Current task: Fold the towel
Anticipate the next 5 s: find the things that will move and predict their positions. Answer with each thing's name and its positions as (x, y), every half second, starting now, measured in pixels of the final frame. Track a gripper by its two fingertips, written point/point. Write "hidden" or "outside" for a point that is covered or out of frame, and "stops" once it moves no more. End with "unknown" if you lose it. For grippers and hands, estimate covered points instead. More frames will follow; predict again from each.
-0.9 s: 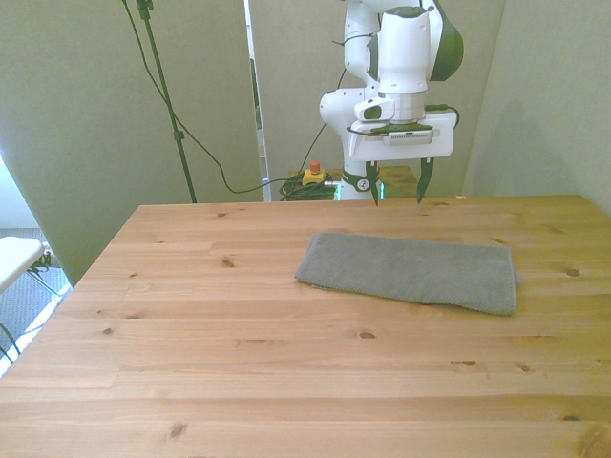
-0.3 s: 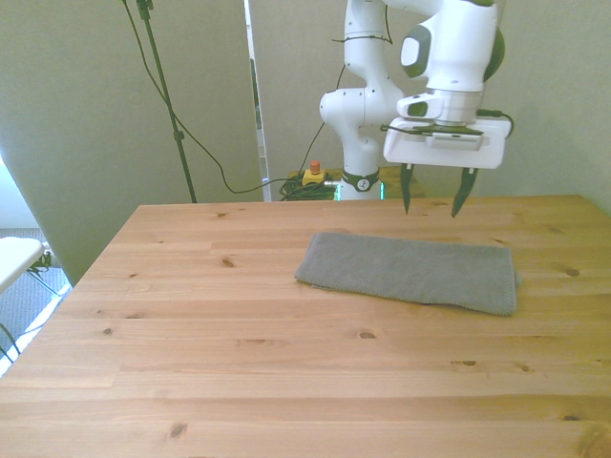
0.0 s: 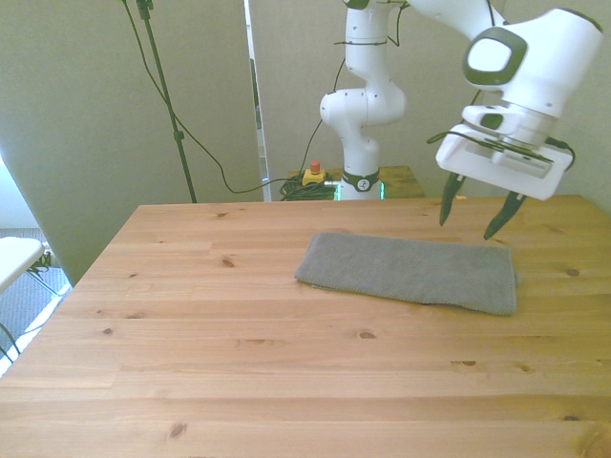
gray towel: (410, 272) (410, 272) (410, 272) (410, 272) (410, 272) (410, 272) (409, 271) (415, 266) (425, 260) (394, 255) (368, 255)
gripper: (450, 225)/(490, 238) (497, 243)/(533, 264) (520, 249)/(551, 273) (521, 259)/(550, 284) (500, 255)/(526, 279) (489, 257)/(512, 278) (490, 263)/(504, 275) (506, 253)/(507, 254) (484, 211)/(484, 211) (416, 181)/(416, 181) (353, 203)/(353, 203)

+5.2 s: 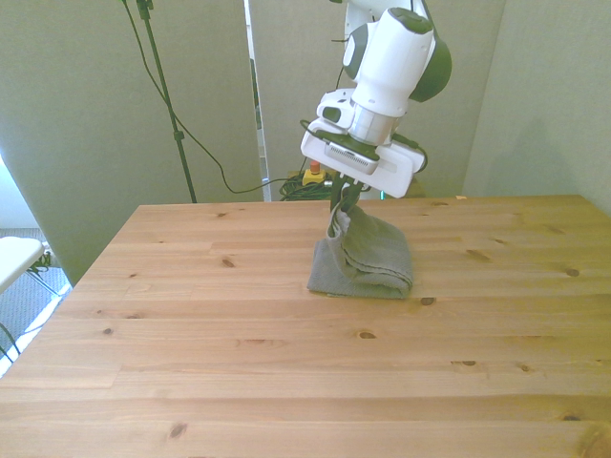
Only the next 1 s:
gripper: (337, 216)/(337, 216) (329, 230)/(337, 234) (365, 188)/(386, 190)

